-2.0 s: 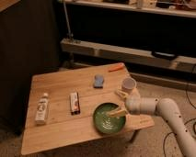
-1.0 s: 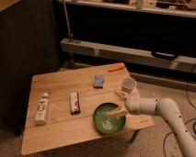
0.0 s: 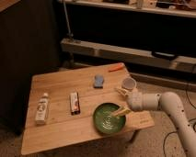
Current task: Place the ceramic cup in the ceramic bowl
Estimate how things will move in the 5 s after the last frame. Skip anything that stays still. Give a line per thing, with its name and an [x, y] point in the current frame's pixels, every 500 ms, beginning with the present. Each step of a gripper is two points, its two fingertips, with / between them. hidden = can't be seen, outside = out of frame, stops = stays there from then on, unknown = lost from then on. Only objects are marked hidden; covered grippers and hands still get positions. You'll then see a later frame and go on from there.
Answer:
robot's right gripper: [115, 92]/[112, 115] [115, 91]/[113, 115] [116, 89]/[114, 112] [130, 84]/[119, 107] [136, 83]/[122, 103] [139, 82]/[121, 91] [138, 84]/[118, 89] [134, 90]/[110, 87] [143, 88]/[120, 81] [159, 88]/[140, 78] [152, 88]/[135, 78]

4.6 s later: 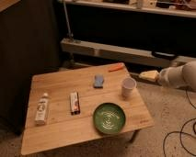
pale lavender cup: [128, 87] [128, 87] [128, 87] [128, 87] [127, 87] [127, 87] [126, 86] [124, 88] [117, 107] [111, 119] [108, 115]
robot's right gripper: [159, 88]/[141, 77] [150, 88]/[133, 78] [146, 89]/[130, 80] [141, 90]/[130, 84] [140, 93]/[128, 87] [134, 92]/[125, 88] [131, 88]/[130, 87] [130, 93]/[128, 93] [122, 116]/[121, 116] [116, 122]/[115, 122] [113, 113]/[112, 113]

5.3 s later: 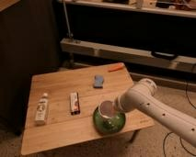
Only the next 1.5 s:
pale lavender cup: [107, 111] [111, 112] [113, 114] [111, 115]
robot's right gripper: [115, 111]/[114, 111] [122, 114]/[117, 113] [127, 114]/[109, 115] [126, 114]/[106, 114]

